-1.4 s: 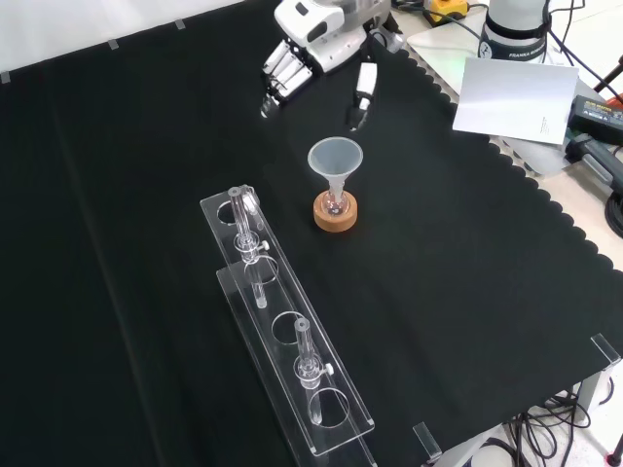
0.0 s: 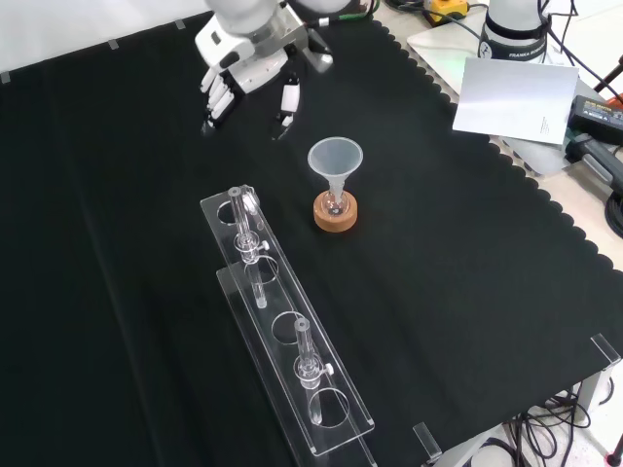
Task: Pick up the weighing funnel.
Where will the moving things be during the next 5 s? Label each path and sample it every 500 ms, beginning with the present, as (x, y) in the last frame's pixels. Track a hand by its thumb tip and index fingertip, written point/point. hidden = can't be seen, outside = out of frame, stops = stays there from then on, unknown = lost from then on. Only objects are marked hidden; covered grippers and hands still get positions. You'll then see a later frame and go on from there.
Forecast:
small glass weighing funnel with white powder: (252, 205) (252, 205) (252, 205) (252, 205) (252, 205) (252, 204) (252, 203) (252, 203) (253, 199) (249, 184) (248, 157)
white five-fingered robot hand: (275, 138)/(207, 132) (275, 162)/(210, 159) (274, 187)/(213, 185) (274, 199)/(218, 197) (273, 201)/(223, 197) (272, 202)/(225, 199) (272, 205)/(225, 202) (272, 206)/(225, 203) (272, 202)/(228, 198) (270, 185)/(227, 181) (270, 157)/(227, 151)

